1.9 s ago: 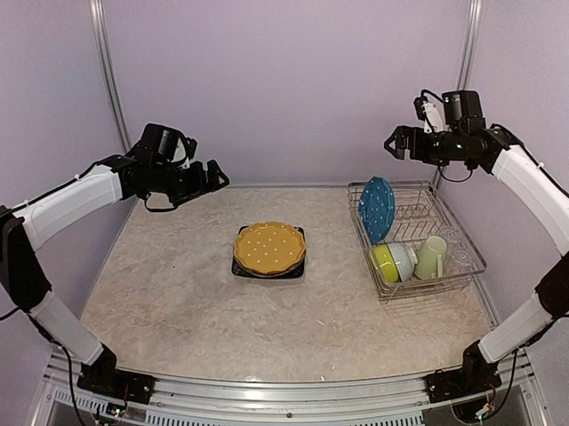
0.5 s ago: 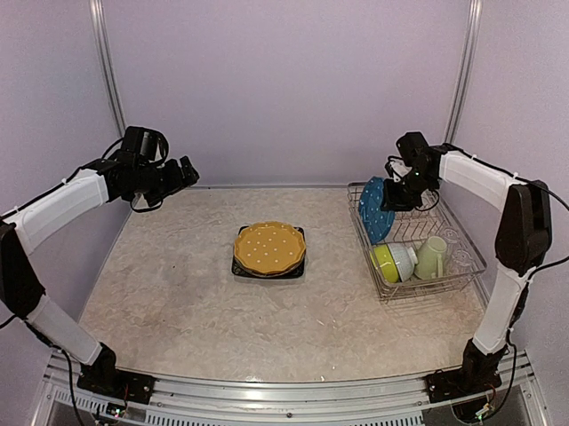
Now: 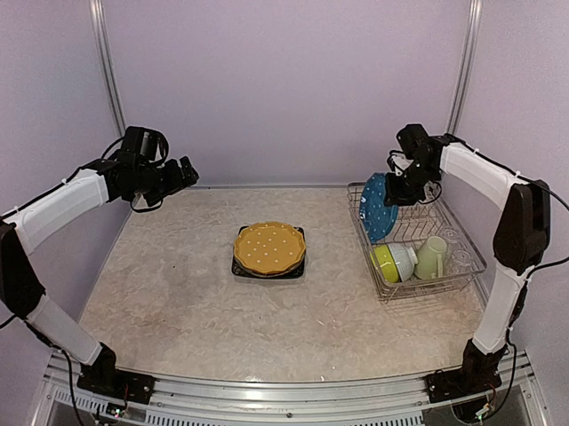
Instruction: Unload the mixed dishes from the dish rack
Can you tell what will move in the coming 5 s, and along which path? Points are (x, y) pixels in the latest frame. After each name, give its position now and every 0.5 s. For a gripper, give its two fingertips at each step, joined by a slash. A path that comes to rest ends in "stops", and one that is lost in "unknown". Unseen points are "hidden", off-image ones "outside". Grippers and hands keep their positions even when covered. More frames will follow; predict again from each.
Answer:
blue polka-dot plate: (379, 208) (385, 199) (392, 187) (376, 169) (341, 177) (314, 187) (301, 194) (284, 201) (272, 212) (271, 228) (270, 237)
robot's left gripper: (167, 191)/(197, 176) (168, 191)/(199, 176) (174, 189)/(205, 176) (195, 182)/(223, 172) (232, 166)/(254, 159) (254, 191)/(271, 186) (261, 195)/(268, 193) (260, 205)/(262, 205) (237, 218)/(239, 217) (238, 240)/(240, 239) (239, 248)/(241, 246)
robot's right gripper: (386, 203)/(393, 204) (397, 190)/(404, 191) (410, 179)/(416, 179) (396, 161)/(402, 162) (357, 171)/(362, 171) (333, 186)/(337, 186) (323, 187)/(327, 187) (318, 188)/(330, 189) (322, 187)/(345, 187) stops

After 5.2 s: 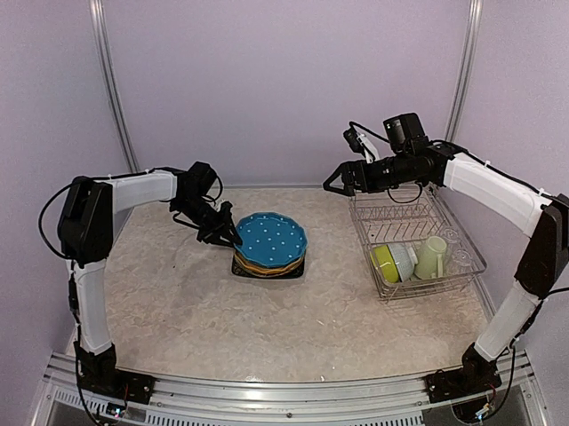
light green mug: (430, 258) (430, 258) (430, 258) (430, 258) (430, 258) (430, 258) (430, 258) (430, 258) (428, 257) (428, 254) (427, 237)
robot's left gripper: (237, 246)/(242, 243) (233, 243)/(245, 237) (224, 239)/(245, 233) (211, 199)/(242, 194) (199, 191)/(228, 180) (204, 193)/(232, 181) (207, 194)/(235, 182) (210, 194)/(237, 183) (213, 195)/(239, 183) (216, 190)/(242, 178) (218, 189)/(243, 176)
robot's right gripper: (326, 186)/(349, 185) (326, 186)/(349, 184) (333, 182)/(359, 179) (388, 144)/(422, 141) (410, 209)/(441, 208) (428, 262)/(449, 264) (426, 262)/(444, 264) (428, 265)/(445, 266) (430, 266)/(439, 266) (433, 263)/(436, 263) (435, 247)/(439, 247)

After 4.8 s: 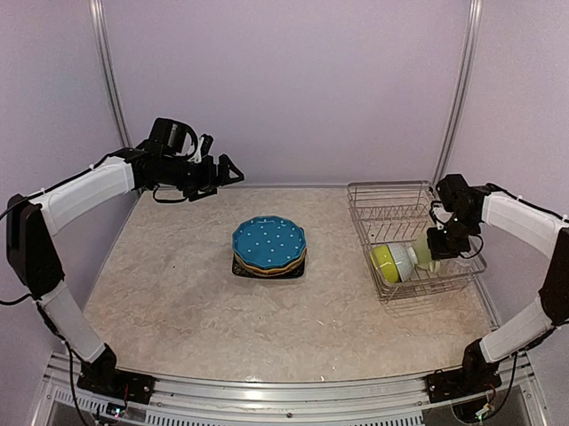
light green mug: (428, 249) (427, 212) (411, 144) (386, 94) (347, 92) (327, 99) (323, 100) (316, 109) (309, 113) (294, 121) (235, 139)
robot's left gripper: (217, 190)/(243, 178) (218, 186)/(244, 174) (225, 164)/(248, 150) (268, 128)/(281, 112) (304, 142)/(314, 127) (311, 131)/(316, 121) (307, 130)/(310, 123) (306, 132)/(307, 128) (302, 139)/(303, 136) (290, 147)/(291, 144) (231, 156)/(233, 153)
robot's right gripper: (434, 256)/(438, 256) (435, 220)/(438, 220) (416, 150)/(418, 151) (397, 102)/(398, 105) (346, 109)/(347, 111) (326, 117)/(326, 119) (326, 116)/(326, 118) (318, 125)/(318, 128) (312, 131)/(311, 134) (310, 128)/(309, 146) (320, 143)/(330, 162)

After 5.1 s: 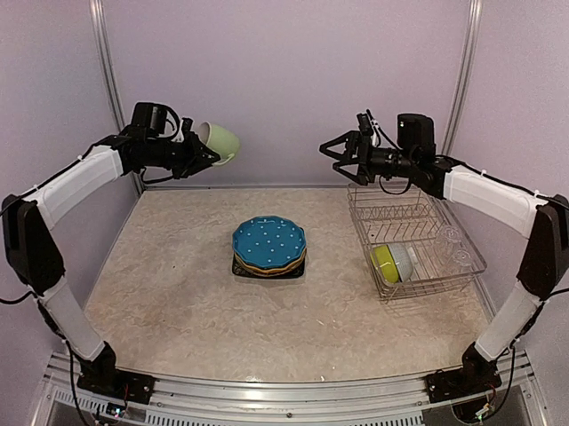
light green mug: (220, 143) (189, 184) (198, 204) (211, 212) stops
robot's left gripper: (216, 161)/(219, 158) (185, 197)/(188, 195) (192, 214)/(196, 213) (206, 224)/(210, 223) (208, 224)/(212, 223) (202, 221)/(209, 220) (193, 215)/(219, 211) (184, 175)/(215, 169) (184, 179)/(216, 174) stops
robot's right gripper: (322, 148)/(335, 166) (355, 148)/(375, 162) (372, 154)/(394, 167) (379, 159)/(403, 172) (381, 163)/(406, 175) (382, 164)/(407, 176) (398, 174)/(426, 187) (434, 202)/(465, 216) (443, 225)/(473, 237) (438, 234)/(466, 241) (438, 238)/(463, 243)

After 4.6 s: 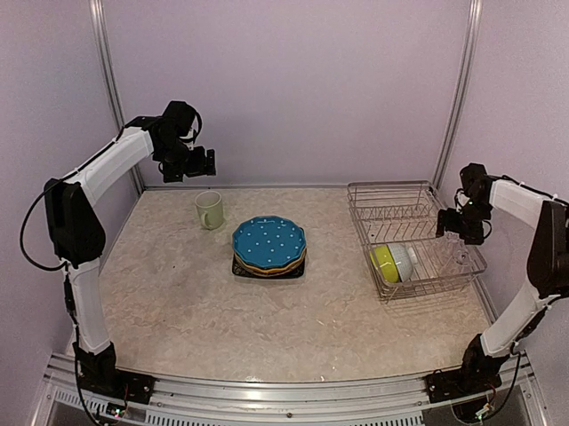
clear drinking glass: (446, 242) (447, 240) (447, 237) (431, 182) (414, 134) (379, 136) (349, 150) (338, 159) (333, 165) (321, 168) (272, 151)
robot's left gripper: (183, 179)/(215, 173) (182, 184)/(214, 179) (179, 183)/(211, 177) (172, 156)/(204, 148) (213, 120)/(241, 125) (263, 114)/(283, 143) (292, 122)/(303, 157) (306, 123)/(312, 149) (312, 138)/(313, 145) (309, 147)/(309, 148) (261, 137)/(262, 138)
robot's right gripper: (438, 235)/(465, 242) (439, 238)/(461, 242) (440, 231)/(460, 234) (440, 166)/(458, 174) (421, 121)/(426, 135) (386, 129)/(381, 147) (365, 132)/(354, 151) (351, 140)/(339, 160) (348, 144)/(335, 165) (345, 144)/(331, 176) (363, 144)/(364, 172)

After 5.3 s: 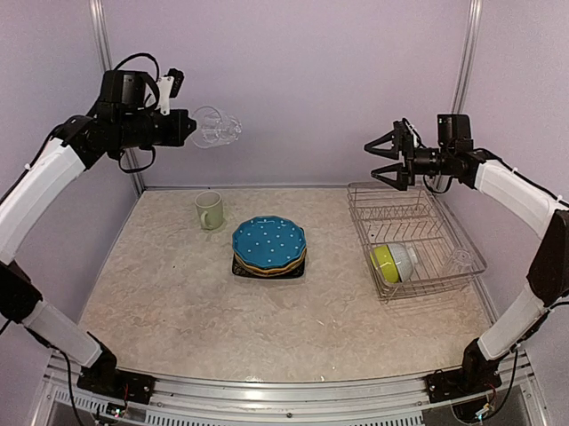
clear drinking glass: (215, 127) (164, 153) (160, 184) (169, 202) (176, 209) (178, 212) stops
robot's left gripper: (193, 126)/(194, 126) (135, 159)/(136, 158) (145, 188)/(146, 188) (156, 207)/(157, 207) (164, 211)/(165, 211) (163, 216)/(170, 210) (153, 204)/(178, 186) (169, 158)/(199, 141) (176, 153)/(206, 138) (175, 155)/(206, 141) (172, 154)/(202, 141)
robot's right gripper: (366, 148)/(373, 173) (371, 154)/(383, 176) (372, 158)/(386, 179) (373, 161)/(388, 182) (376, 163)/(391, 184) (379, 163)/(395, 184) (392, 169)/(413, 185) (422, 216)/(453, 226) (449, 248)/(482, 259) (446, 256)/(476, 265) (447, 256)/(469, 262)

